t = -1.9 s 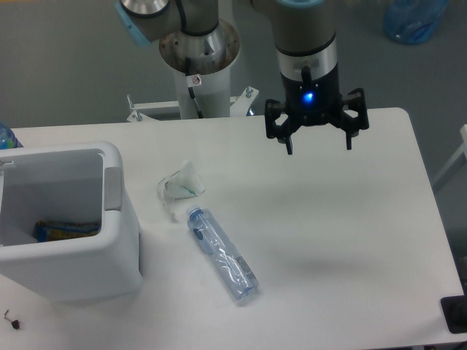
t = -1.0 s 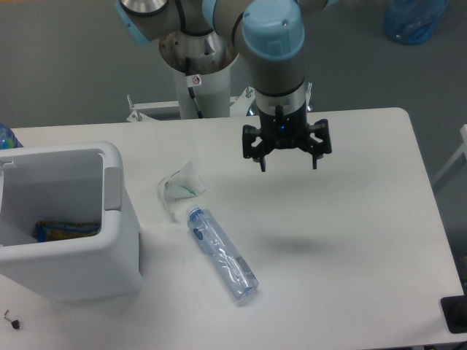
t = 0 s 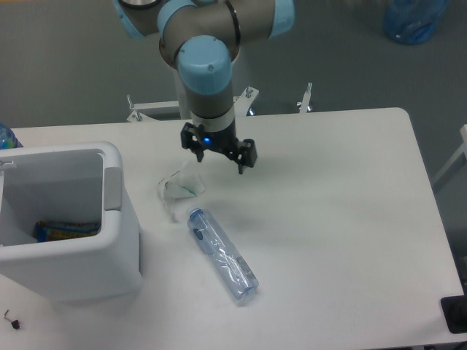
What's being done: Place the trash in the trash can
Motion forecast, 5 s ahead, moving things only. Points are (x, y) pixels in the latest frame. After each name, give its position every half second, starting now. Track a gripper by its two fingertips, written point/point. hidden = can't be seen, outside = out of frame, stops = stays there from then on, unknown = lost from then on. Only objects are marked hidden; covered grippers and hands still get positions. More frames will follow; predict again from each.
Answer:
crumpled white plastic wrapper: (181, 187) (181, 187) (181, 188) (182, 189) (187, 192) (195, 195) (205, 199) (218, 203) (168, 189) (110, 182) (67, 185)
gripper: (242, 170)/(204, 159) (213, 173)/(179, 157) (208, 175)/(176, 157) (200, 175)/(183, 165) (192, 173)/(192, 173) (200, 174)/(200, 174) (216, 163)/(216, 163) (236, 156)/(236, 156) (203, 123)/(203, 123) (117, 120)/(117, 120) (94, 137)/(94, 137)

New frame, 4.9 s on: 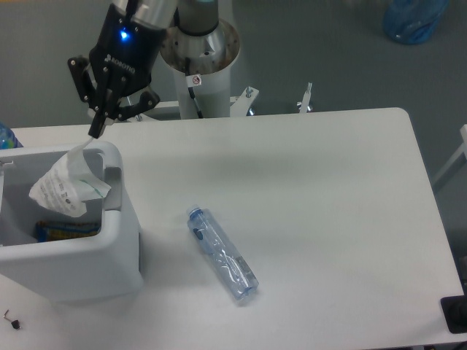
crumpled white plastic wrapper: (69, 184) (48, 191) (37, 199) (64, 213) (79, 222) stops
gripper: (95, 136)/(95, 136) (75, 156)/(75, 156) (56, 153)/(56, 153) (89, 166)/(36, 135) (234, 177)/(181, 168) (297, 228)/(253, 237) (297, 266)/(255, 277) (285, 280)/(246, 292) (278, 282)/(239, 294) (269, 283)/(230, 294) (266, 283)/(228, 294)

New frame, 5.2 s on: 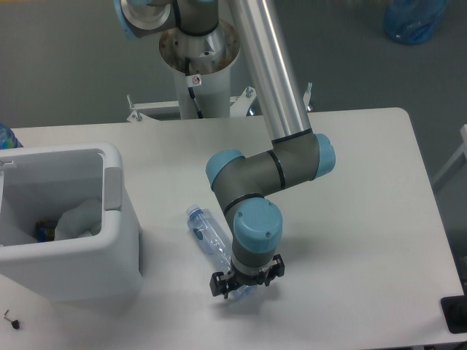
clear plastic bottle: (223, 254) (223, 253) (223, 251) (234, 256) (253, 261) (252, 232) (211, 208) (138, 188) (88, 189) (77, 200) (66, 210)
gripper: (265, 283)/(227, 295) (263, 284)/(233, 295) (260, 286)/(237, 294) (260, 286)/(238, 293) (300, 303)/(273, 312) (317, 272)/(282, 279) (289, 209)/(248, 214) (184, 197)/(138, 196) (94, 221)/(48, 214) (58, 241)/(13, 232) (50, 250)/(7, 240)

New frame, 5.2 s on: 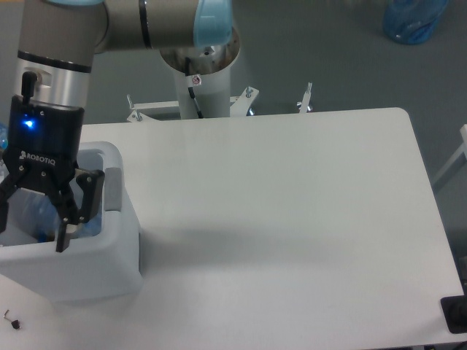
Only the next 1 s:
clear plastic bottle: (61, 215) (94, 206) (94, 206)
gripper: (62, 249)/(3, 235) (107, 238)/(35, 227) (272, 220)/(204, 228)

